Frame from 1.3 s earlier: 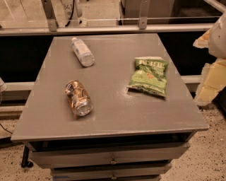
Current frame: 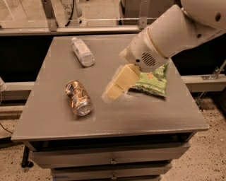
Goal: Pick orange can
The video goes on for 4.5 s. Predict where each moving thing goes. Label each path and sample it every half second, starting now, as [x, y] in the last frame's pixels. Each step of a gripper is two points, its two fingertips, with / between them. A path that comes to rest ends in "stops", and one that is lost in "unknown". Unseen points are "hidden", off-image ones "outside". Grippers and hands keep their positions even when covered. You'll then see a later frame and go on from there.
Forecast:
orange can: [79, 98] [79, 98] [79, 98] [79, 98] [79, 98] [79, 98] [79, 98] [79, 98] [75, 97] [71, 97]
robot gripper: [106, 99]/[120, 55] [92, 105]/[111, 61] [79, 111]/[103, 67] [72, 118]/[98, 75] [74, 122]/[100, 83] [69, 119]/[96, 84] [63, 120]/[91, 86] [57, 120]/[85, 89] [59, 114]/[80, 92] [61, 109]/[76, 95]

